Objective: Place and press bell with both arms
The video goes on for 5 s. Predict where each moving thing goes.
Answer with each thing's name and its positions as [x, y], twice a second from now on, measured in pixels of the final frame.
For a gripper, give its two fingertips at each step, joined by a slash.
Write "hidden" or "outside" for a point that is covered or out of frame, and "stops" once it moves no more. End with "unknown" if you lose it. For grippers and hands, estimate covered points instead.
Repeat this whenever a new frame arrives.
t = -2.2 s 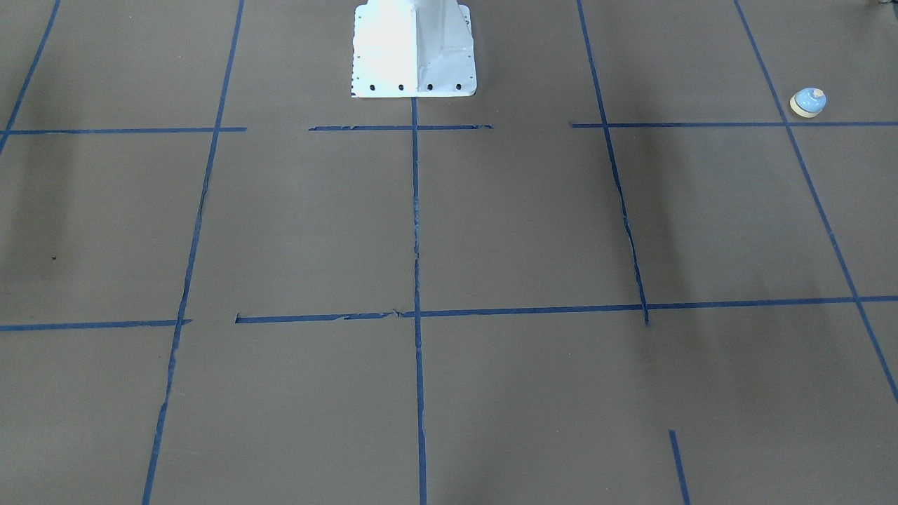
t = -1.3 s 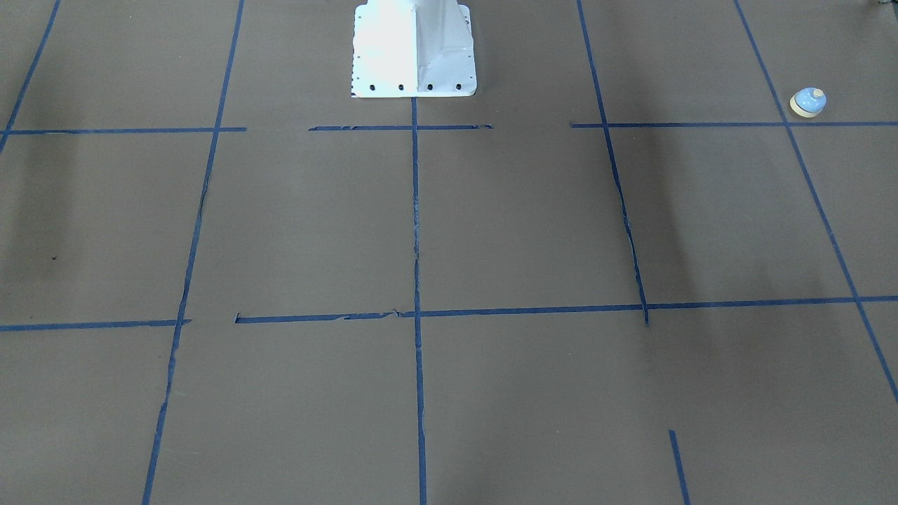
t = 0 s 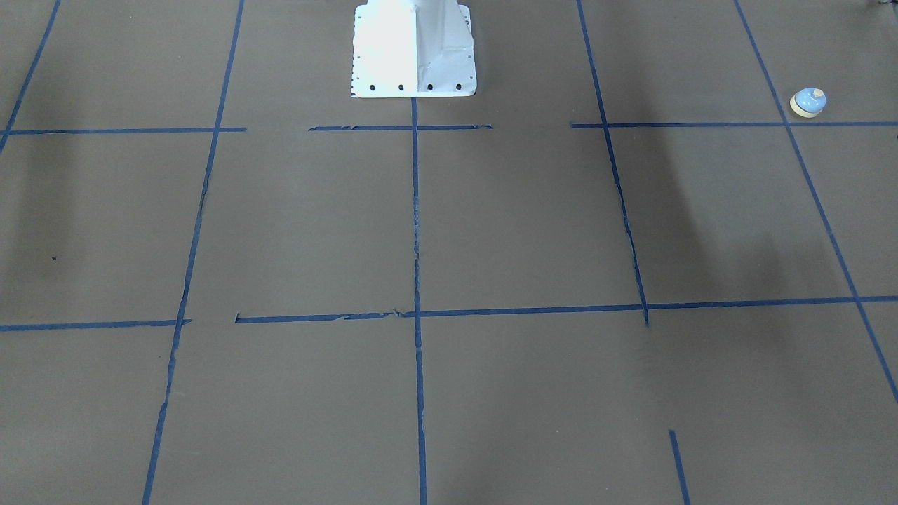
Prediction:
small light-blue bell: [808, 102] [808, 102] [808, 102] [808, 102] [808, 102] [808, 102] [808, 102] [808, 102] [807, 104] [803, 108] [783, 122]
robot's left gripper: outside/[893, 137] [889, 120]/[846, 119] [872, 100]/[832, 101] [858, 96]/[818, 96] [848, 95]/[808, 94] [839, 99]/[800, 97] [834, 101]/[795, 98] [829, 102]/[792, 99] [824, 102]/[794, 99] [820, 103]/[793, 101] [796, 120]/[769, 115]

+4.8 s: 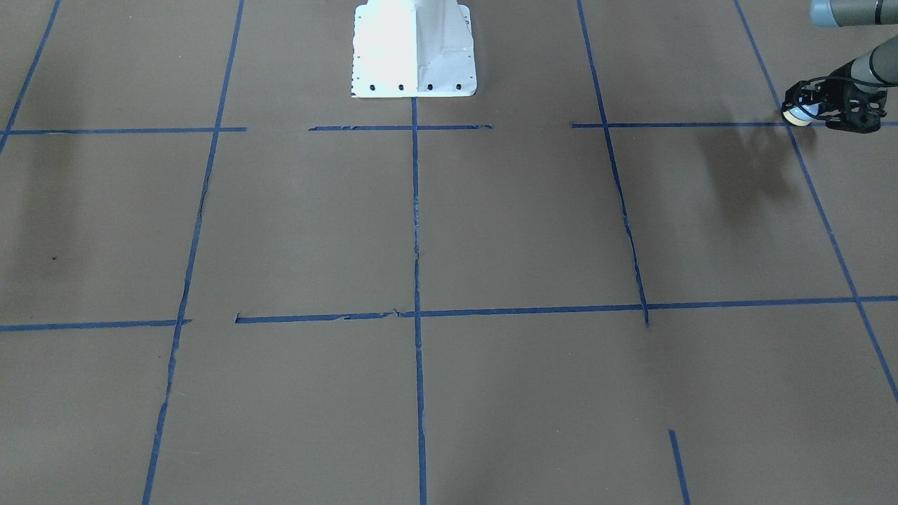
small light-blue bell: [801, 111] [755, 139] [709, 167] hidden hidden hidden hidden hidden hidden hidden [414, 252]
robot's left gripper: [811, 112]/[783, 108] [773, 132]/[746, 126] [721, 168]/[690, 162] [640, 187]/[606, 181] [539, 212]/[503, 208] [460, 242]/[424, 241] [435, 246]/[401, 247] [432, 246]/[398, 246] [431, 246]/[398, 247] [440, 251]/[391, 252] [475, 252]/[423, 252]
robot's right gripper: outside outside outside outside outside outside outside outside outside outside [35, 198]/outside

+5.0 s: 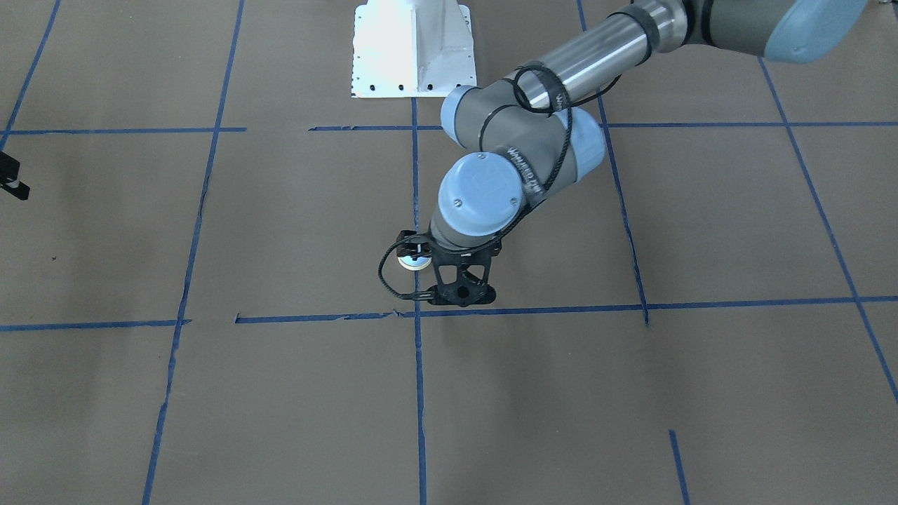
robot's left gripper: [469, 253]/[417, 253] [562, 235]/[509, 231] [658, 213]/[605, 204] [732, 188]/[679, 176] [776, 178]/[722, 166] [807, 172]/[753, 162] [825, 167]/[769, 158] [826, 161]/[771, 152] [826, 159]/[770, 149] [826, 154]/[770, 144] [826, 147]/[770, 137]
robot's right gripper: [27, 196]/outside [153, 211]/[97, 220] [290, 202]/[236, 210] [352, 202]/[306, 206] [385, 213]/[367, 213] [406, 226]/[406, 226] [417, 236]/[417, 236] [418, 243]/[418, 243] [415, 246]/[415, 246] stops

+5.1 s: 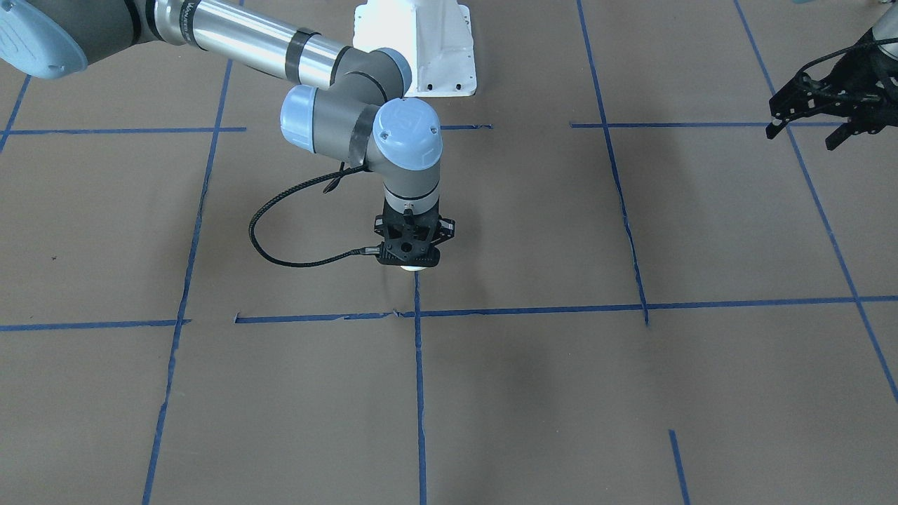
robot's left gripper: [826, 146]/[770, 135] [825, 145]/[769, 135] [824, 145]/[769, 135] [825, 146]/[770, 136] [826, 146]/[771, 137] [830, 145]/[775, 136] [845, 140]/[790, 130] [860, 136]/[805, 126] [874, 136]/[819, 126] stops
robot's right gripper: [416, 254]/[416, 254] [406, 238]/[406, 238] [383, 228]/[383, 228] [278, 226]/[278, 226] [131, 223]/[131, 223] [0, 204]/[0, 204] outside outside outside stops

